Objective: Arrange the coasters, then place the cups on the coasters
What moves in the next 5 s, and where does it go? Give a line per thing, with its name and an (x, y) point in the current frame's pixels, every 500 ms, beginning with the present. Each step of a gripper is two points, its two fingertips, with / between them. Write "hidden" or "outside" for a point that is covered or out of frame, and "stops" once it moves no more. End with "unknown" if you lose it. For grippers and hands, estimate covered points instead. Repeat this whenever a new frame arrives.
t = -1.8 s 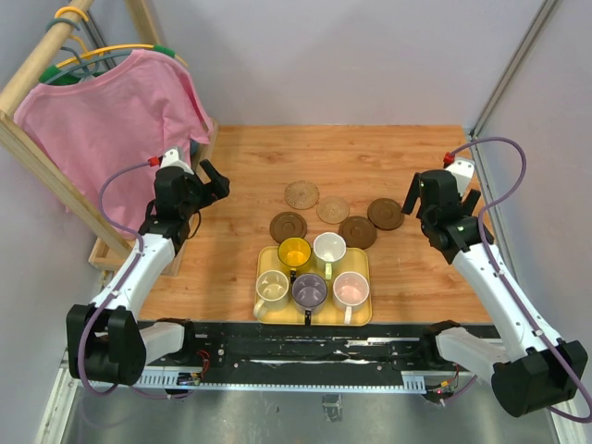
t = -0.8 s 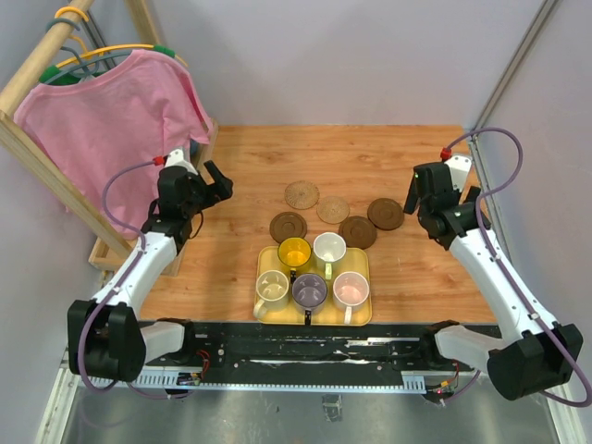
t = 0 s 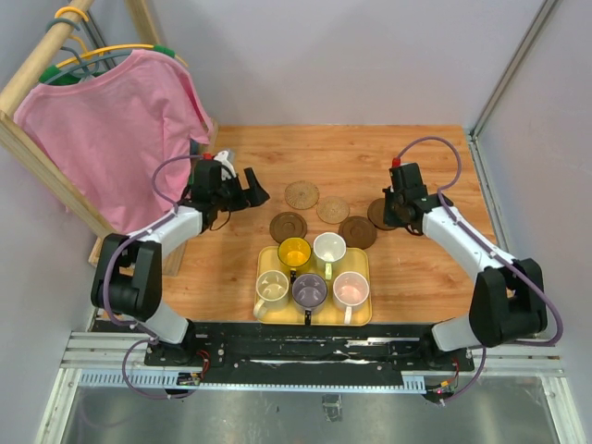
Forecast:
dark brown wooden coaster: (289, 228) (289, 228) (290, 227) (285, 219) (262, 206) (256, 203) stops
woven rattan coaster: (302, 194) (302, 194) (302, 194) (300, 193) (300, 193) (301, 192) (301, 192) (301, 192) (301, 192) (296, 198) (292, 203)
dark brown wooden coaster: (357, 232) (357, 232) (357, 232) (362, 219) (367, 213) stops
dark brown wooden coaster: (386, 214) (386, 214) (386, 214) (396, 210) (402, 208) (403, 207) hidden (403, 207) stops
robot's left gripper: (244, 202)/(269, 196) (274, 218)/(275, 218) (280, 222)/(281, 222) (273, 211)/(274, 211) (246, 195)/(247, 195) (243, 183)/(244, 182) (242, 185)/(248, 183) (248, 196)/(250, 195) (253, 202)/(254, 202) (256, 205)/(257, 204) (251, 202)/(251, 202)
robot's right gripper: (388, 221)/(388, 221) (363, 229)/(363, 229) (359, 226)/(360, 226) (369, 213)/(370, 213) (372, 196)/(373, 196) (367, 181)/(367, 181) (326, 172)/(330, 172) (306, 187)/(308, 187) (297, 195)/(298, 195) (293, 200)/(293, 200) (289, 207)/(290, 207)

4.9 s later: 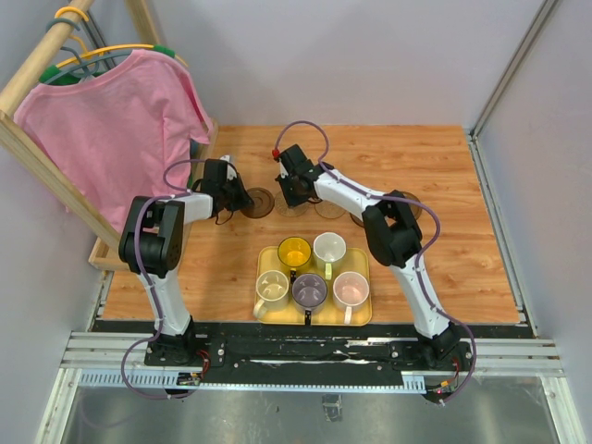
robot's left gripper: (251, 202)/(252, 202) (245, 200)/(245, 200) (249, 191)/(250, 191) (271, 194)/(271, 193) (290, 205)/(291, 204) (293, 203)/(294, 203) (293, 205)/(294, 205) (292, 206)/(293, 205) (291, 205)/(292, 205) (292, 200)/(292, 200) (293, 179)/(294, 179)
robot's right gripper: (289, 207)/(290, 207) (291, 208)/(291, 207) (295, 195)/(297, 195) (336, 203)/(337, 202) (333, 210)/(334, 209) (328, 209)/(329, 209) (324, 211)/(324, 211) (323, 211)/(324, 211) (325, 210)/(326, 210) (327, 209)/(328, 209) (335, 191)/(339, 190)

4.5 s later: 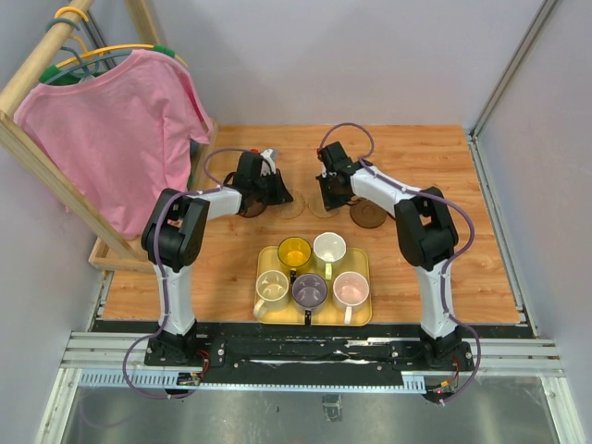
robot's left gripper: (292, 199)/(293, 199) (292, 179)/(293, 179) (284, 197)/(285, 197) (275, 203)/(276, 203) (273, 206)/(274, 206) (272, 210)/(273, 210) (272, 212)/(273, 212) (272, 207)/(273, 207) (268, 210)/(269, 210) (268, 213)/(269, 213) (268, 218)/(270, 218)
robot's right gripper: (327, 209)/(328, 209) (336, 191)/(340, 191) (366, 213)/(367, 213) (369, 215)/(370, 214) (360, 207)/(361, 207) (357, 206)/(358, 205) (358, 205)/(359, 205) (382, 192)/(384, 192) (407, 205)/(408, 205) (407, 210)/(408, 210) (405, 204)/(406, 204)

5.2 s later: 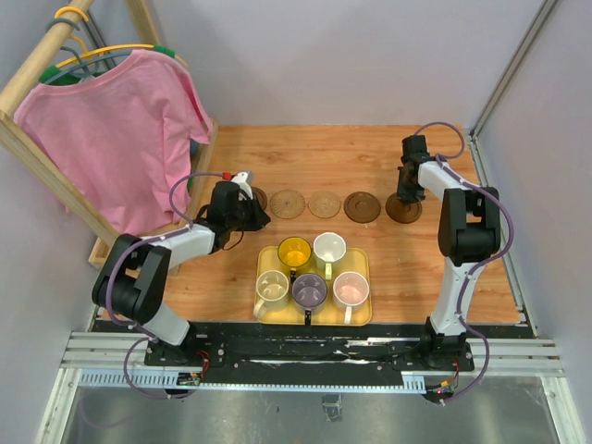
robot's left gripper: (269, 219)/(270, 219) (264, 200)/(265, 200) (235, 177)/(236, 177) (241, 190)/(248, 190) (249, 224)/(258, 223) (240, 229)/(260, 228) (227, 227)/(252, 225) (223, 231)/(250, 228) (228, 231)/(254, 228) (232, 226)/(258, 225) (235, 228)/(261, 227)
robot's right gripper: (405, 203)/(406, 203) (409, 200)/(410, 200) (433, 161)/(438, 162) (408, 180)/(414, 181) (381, 222)/(388, 223) (383, 232)/(400, 235) (390, 231)/(424, 237) (388, 232)/(422, 238) (361, 234)/(390, 231) (348, 249)/(374, 243) (358, 277)/(378, 273)

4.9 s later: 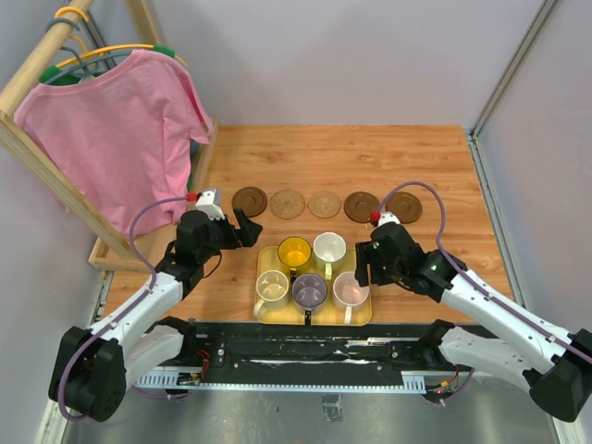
pink cup: (351, 292) (351, 292) (352, 290) (357, 278) (373, 253) (370, 272) (356, 286) (352, 289) stops
robot's right gripper: (357, 275)/(378, 271) (358, 286)/(373, 283) (364, 288)/(366, 287) (371, 279)/(372, 278) (392, 236)/(394, 235) (383, 263)/(385, 262) (368, 277)/(369, 276) (355, 282)/(370, 274) (339, 297)/(370, 280) (343, 312)/(375, 298) (345, 309)/(367, 301)

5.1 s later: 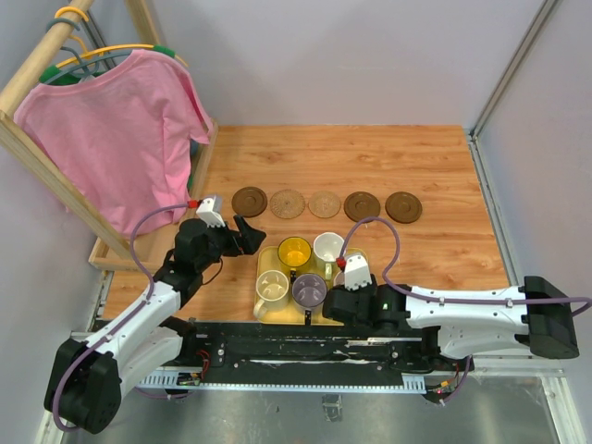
pink cup: (350, 290) (344, 288) (352, 283) (382, 260) hidden (411, 194) (410, 192) (407, 197) stops
robot's left gripper: (240, 234)/(265, 233) (240, 237)/(265, 236) (240, 238)/(265, 237) (241, 239)/(265, 238) (242, 236)/(266, 234) (237, 225)/(263, 222) stops
robot's right gripper: (348, 310)/(366, 304) (350, 310)/(354, 309) (359, 312)/(363, 310) (393, 275)/(398, 275) (414, 233)/(419, 233) (411, 212)/(415, 212) (410, 208)/(415, 208) (408, 214)/(412, 214) (402, 213)/(417, 213) (405, 216)/(420, 217) (409, 217)/(422, 218)

